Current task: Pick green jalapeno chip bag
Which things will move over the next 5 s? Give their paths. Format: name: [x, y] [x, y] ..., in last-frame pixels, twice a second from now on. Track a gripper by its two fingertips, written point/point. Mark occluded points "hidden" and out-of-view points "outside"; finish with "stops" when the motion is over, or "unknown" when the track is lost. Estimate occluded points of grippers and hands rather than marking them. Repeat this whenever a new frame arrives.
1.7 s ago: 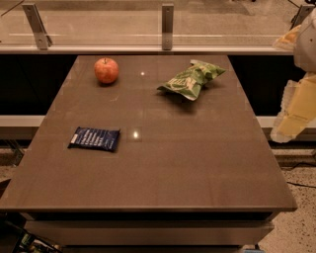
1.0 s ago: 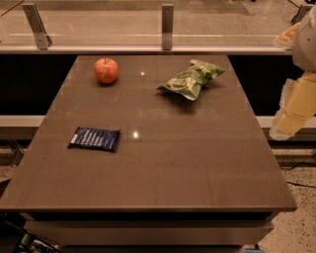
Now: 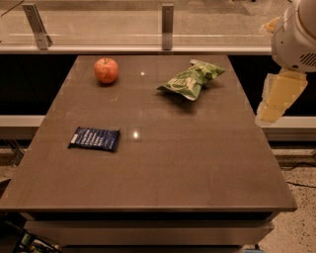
robot gripper with yellow fingers: [260, 31]/[260, 124] [250, 18]/[256, 110] [241, 5]/[251, 97] [238, 3]/[251, 91] [238, 5]/[251, 90] [234, 9]/[251, 89] [222, 13]/[249, 86] [211, 17]/[247, 84] [205, 24]/[242, 84] [199, 32]/[236, 86] [195, 42]/[232, 92]

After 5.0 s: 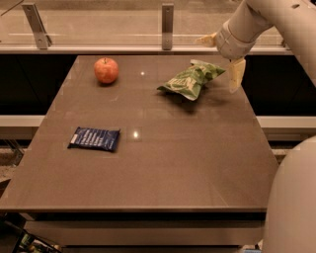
robot gripper with yellow fingers: [195, 42]/[232, 92] [190, 52]/[222, 92] [186, 63]/[213, 91] [184, 73]/[204, 89] [185, 75]/[200, 86] stops

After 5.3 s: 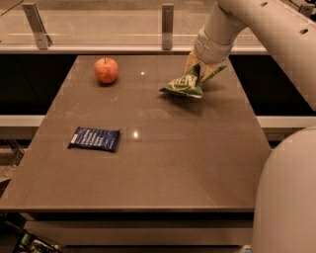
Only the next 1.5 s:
green jalapeno chip bag: [193, 80] [195, 78] [197, 72] [198, 68]
robot gripper with yellow fingers: [186, 74]/[200, 83] [188, 71]/[203, 79] [190, 65]/[205, 74] [192, 60]/[206, 69]

